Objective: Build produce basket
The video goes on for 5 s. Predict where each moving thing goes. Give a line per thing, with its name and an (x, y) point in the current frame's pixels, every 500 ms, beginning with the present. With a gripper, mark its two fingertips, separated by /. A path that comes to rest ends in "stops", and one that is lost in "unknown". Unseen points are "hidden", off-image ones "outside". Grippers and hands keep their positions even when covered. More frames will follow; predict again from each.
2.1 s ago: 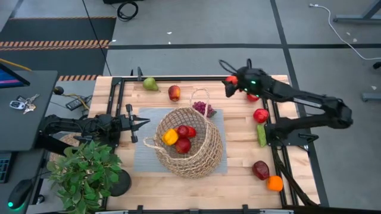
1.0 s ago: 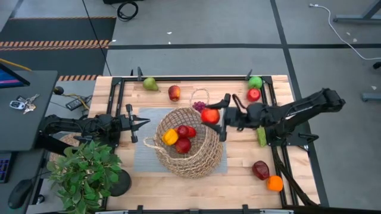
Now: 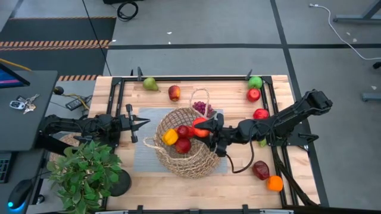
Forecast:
red-orange round fruit: (201, 128) (200, 132) (199, 128) (195, 119) (188, 121) (176, 128) (169, 126) (175, 130) (182, 135) (189, 140) (188, 142)
small red apple: (183, 131) (183, 131) (183, 131) (183, 131) (183, 131) hidden hidden hidden hidden (208, 153) (211, 153)
red apple: (183, 145) (183, 145) (183, 145) (183, 145) (183, 145) (183, 146) (183, 146) (184, 149) (189, 155) (195, 161) (200, 164)
robot's right gripper: (192, 136)/(194, 126) (193, 141)/(194, 133) (193, 142)/(194, 127) (186, 127)/(186, 111) (184, 130)/(183, 114) (169, 136)/(167, 122) (166, 135)/(162, 123) (175, 143)/(169, 131) (171, 135)/(166, 118) (206, 135)/(204, 117) (239, 157)/(240, 141)

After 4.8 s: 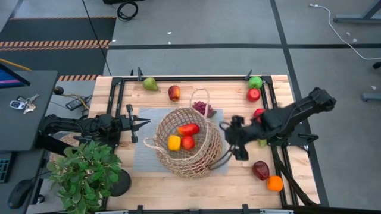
large dark red apple: (261, 170) (261, 170) (261, 170) (261, 171) (260, 181) (259, 181) hidden (252, 189) (257, 190) hidden hidden
orange: (274, 183) (274, 183) (274, 183) (274, 183) (274, 184) (276, 185) (276, 185) hidden hidden hidden (281, 189)
robot's right gripper: (228, 151)/(227, 134) (249, 163)/(252, 148) (248, 164)/(256, 152) (250, 168)/(263, 160) (252, 177)/(266, 170) (253, 174)/(266, 166) (240, 179)/(250, 167) (249, 183)/(257, 169) (256, 185)/(263, 170) (256, 185)/(263, 171) (258, 181)/(264, 169)

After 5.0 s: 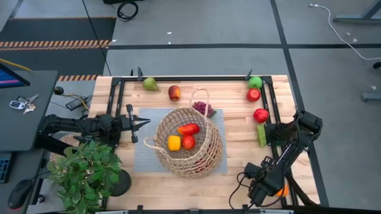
large dark red apple: hidden (239, 172) (228, 164) (221, 166) (217, 159) (213, 148) (209, 137) (205, 130) (196, 121) (191, 114) (189, 112)
orange: (281, 189) (263, 190) (255, 192) stops
robot's right gripper: (258, 181)/(264, 169) (242, 169)/(248, 157) (224, 168)/(229, 153) (217, 175)/(218, 158) (214, 170)/(215, 153) (213, 157)/(206, 145) (212, 145)/(202, 138) (208, 138)/(199, 130) (197, 134)/(191, 119) (190, 123)/(185, 107) (189, 121)/(184, 105)

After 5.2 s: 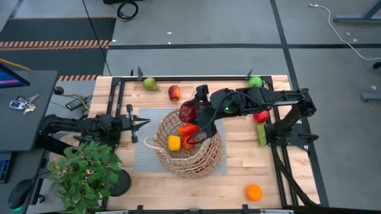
large dark red apple: (189, 112) (179, 111) (167, 125) (169, 126) (172, 128) (175, 131) stops
robot's right gripper: (188, 122)/(185, 105) (178, 121)/(176, 105) (166, 133)/(164, 119) (168, 135)/(167, 121) (170, 135)/(171, 119) (165, 127)/(168, 110) (170, 112)/(175, 95) (186, 103)/(192, 87) (196, 87)/(204, 71) (203, 77)/(210, 61) (214, 80)/(225, 66)

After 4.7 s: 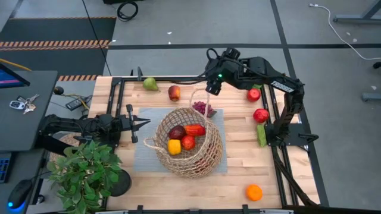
light green gourd: (261, 136) (261, 136) (261, 136) (261, 136) (261, 136) (261, 136) (261, 135) (260, 135) (258, 135) (252, 134) (246, 132)
robot's right gripper: (208, 75)/(216, 59) (213, 79)/(226, 67) (224, 106)/(237, 96) (245, 129)/(259, 125) (250, 137)/(265, 136) (253, 139)/(267, 140) (252, 139)/(265, 140) (254, 139)/(267, 139) (257, 140)/(264, 140) (251, 139)/(258, 140) (244, 136)/(251, 137)

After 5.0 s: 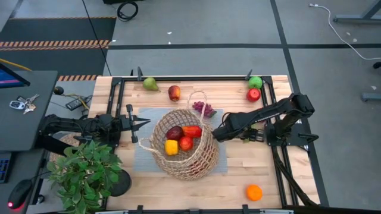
light green gourd: (246, 132) hidden (227, 116) (221, 107) (213, 98) (197, 86) (185, 93) (181, 109) (178, 118) (169, 126) (165, 135)
robot's right gripper: (244, 136)/(251, 137) (232, 129)/(239, 131) (222, 120)/(229, 124) (220, 120)/(227, 122) (206, 108)/(213, 106) (182, 97)/(187, 90) (182, 96)/(188, 87) (187, 107)/(188, 98) (185, 114)/(182, 109) (170, 122)/(168, 117) (168, 132)/(165, 126)

